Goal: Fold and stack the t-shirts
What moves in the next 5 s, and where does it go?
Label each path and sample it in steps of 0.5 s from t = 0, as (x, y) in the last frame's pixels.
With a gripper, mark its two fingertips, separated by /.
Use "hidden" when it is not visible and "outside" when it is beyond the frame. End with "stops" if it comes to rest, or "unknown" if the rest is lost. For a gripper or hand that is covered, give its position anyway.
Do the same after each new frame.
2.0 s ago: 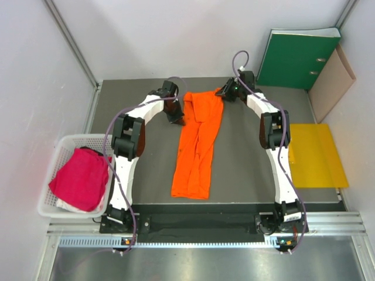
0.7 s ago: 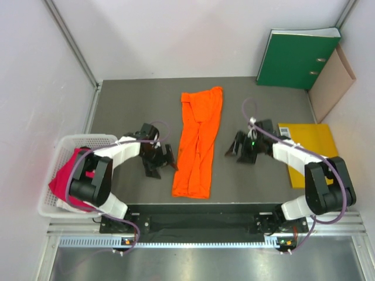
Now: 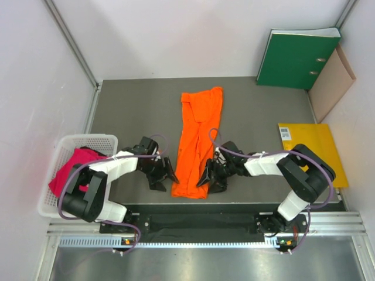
orange t-shirt: (197, 144) (197, 144) (197, 144) (197, 145) (198, 143) (198, 130) stops
robot's left gripper: (167, 190)/(179, 183) (180, 194)/(181, 193) (180, 194)/(180, 193) (179, 195)/(180, 195) (185, 186)/(186, 186) (187, 156)/(187, 156) (184, 141)/(184, 140) (170, 137)/(187, 131) (167, 157)/(183, 150) (176, 155)/(186, 149) (184, 155)/(184, 155)
robot's right gripper: (197, 186)/(206, 192) (203, 196)/(207, 198) (209, 193)/(209, 193) (213, 192)/(213, 192) (214, 191)/(214, 191) (208, 155)/(208, 155) (212, 136)/(212, 136) (209, 127)/(223, 128) (214, 147)/(228, 150) (200, 148)/(210, 154) (205, 158)/(211, 161)

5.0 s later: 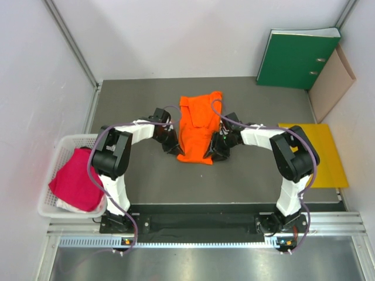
orange t-shirt: (198, 128) (198, 140) (197, 136) (195, 133) (194, 132) (194, 132) (194, 132) (194, 132) (194, 131) (194, 129) (194, 127)
robot's left gripper: (184, 155)/(184, 155) (189, 173)/(189, 173) (191, 154)/(191, 154) (185, 135)/(185, 135) (184, 124)/(184, 124) (174, 126)/(184, 113) (172, 120)/(185, 109) (176, 126)/(190, 117) (184, 121)/(184, 121) (180, 119)/(180, 119) (176, 122)/(178, 120)
robot's right gripper: (205, 158)/(211, 161) (213, 172)/(214, 172) (211, 149)/(213, 149) (208, 126)/(209, 126) (203, 111)/(204, 112) (199, 99)/(207, 102) (211, 121)/(217, 124) (209, 126)/(214, 129) (206, 129)/(206, 129) (208, 114)/(208, 114) (203, 112)/(203, 112)

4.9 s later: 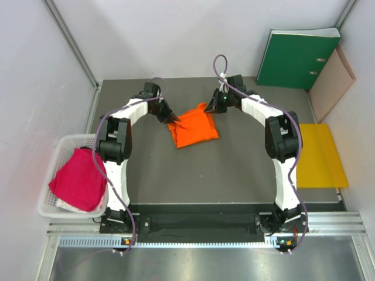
robot's left gripper: (178, 121)/(179, 121) (168, 123)/(180, 111) (169, 130)/(179, 123) (182, 139)/(190, 135) (176, 138)/(184, 133) (182, 134)/(182, 134) (181, 136)/(181, 136) (175, 153)/(185, 145) (175, 126)/(185, 121) (182, 130)/(182, 130) (173, 127)/(173, 127)
robot's right gripper: (204, 112)/(204, 112) (199, 114)/(207, 116) (204, 113)/(212, 115) (198, 105)/(205, 107) (185, 105)/(188, 105) (184, 122)/(185, 122) (185, 122)/(186, 123) (185, 124)/(186, 124) (193, 113)/(197, 114) (198, 122)/(200, 123) (197, 121)/(198, 122)

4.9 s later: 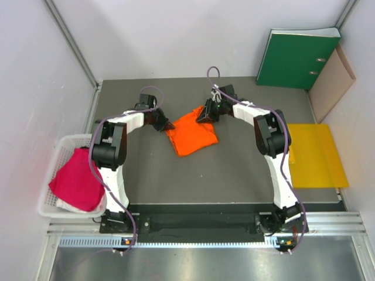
orange t-shirt: (192, 132) (192, 132) (192, 132) (192, 132) (177, 130) (142, 124) (130, 121) (124, 119) (124, 120) (117, 120) (112, 119)
robot's left gripper: (174, 127)/(174, 127) (165, 121)/(165, 121) (202, 112)/(202, 112) (216, 138)/(216, 138) (201, 141)/(201, 141) (153, 136)/(153, 136) (133, 127)/(133, 127) (160, 119)/(160, 119) (148, 113)/(148, 113) (123, 114)/(123, 114) (115, 114)/(115, 114)
robot's right gripper: (197, 121)/(198, 122) (200, 121)/(202, 122) (218, 104)/(231, 106) (238, 114)/(255, 118) (239, 114)/(256, 118) (236, 115)/(253, 120) (236, 117)/(252, 123) (234, 118)/(251, 123) (235, 120)/(251, 126) stops

